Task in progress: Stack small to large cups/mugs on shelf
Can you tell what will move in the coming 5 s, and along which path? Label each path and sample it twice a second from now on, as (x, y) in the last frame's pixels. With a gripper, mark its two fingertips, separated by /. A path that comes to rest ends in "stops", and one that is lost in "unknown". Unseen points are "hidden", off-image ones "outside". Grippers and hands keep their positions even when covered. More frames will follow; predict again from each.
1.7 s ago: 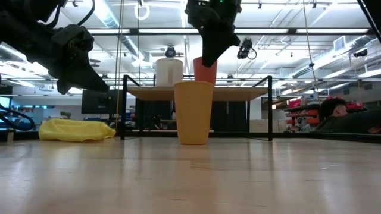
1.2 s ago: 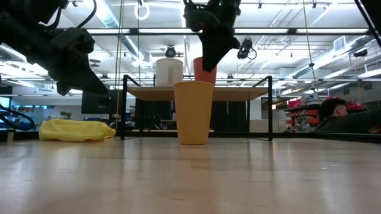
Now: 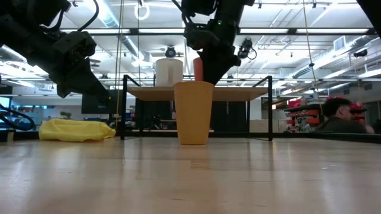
orange plastic cup: (193, 112) (192, 112) (195, 112) (201, 112) (205, 102) (214, 68) (219, 49) (224, 54) (233, 64) (234, 65) (237, 68)
robot's right gripper: (206, 87)/(209, 89) (203, 87)/(207, 89) (206, 98)/(209, 99) (209, 98)/(211, 99) (210, 91)/(211, 91) (224, 61)/(224, 61) (225, 34)/(225, 35) (232, 47)/(232, 47) (240, 55)/(240, 55) (242, 57)/(242, 57) (244, 61)/(244, 61)

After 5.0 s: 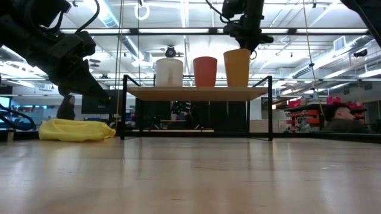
robot's left gripper: (107, 97)/(107, 96) (107, 97)/(107, 96) (107, 97)/(107, 96) (107, 97)/(107, 97) (107, 97)/(107, 97) (107, 96)/(107, 96) (107, 96)/(107, 96) (107, 96)/(107, 96) (107, 96)/(107, 96) (109, 90)/(109, 89) (95, 15)/(92, 13)
robot's right gripper: (244, 61)/(244, 61) (244, 62)/(245, 62) (244, 61)/(246, 61) (249, 47)/(252, 48) (257, 22)/(260, 23) outside outside outside outside outside outside

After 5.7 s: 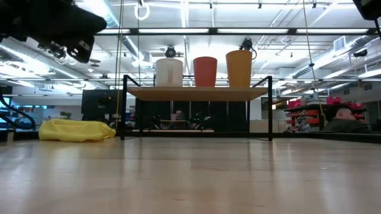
robot's left gripper: (105, 26)/(103, 23) (100, 1)/outside outside outside outside outside (66, 0)/outside (67, 6)/(65, 3) (69, 11)/(66, 9) (73, 9)/(71, 7) (91, 21)/(90, 20)

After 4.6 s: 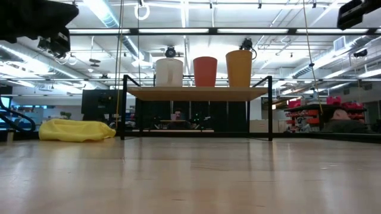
robot's left gripper: (77, 11)/(75, 9) (93, 22)/(92, 21) (98, 46)/(97, 45) (99, 56)/(98, 56) stops
robot's right gripper: outside outside (313, 10)/(308, 14) (306, 31)/(302, 34) stops

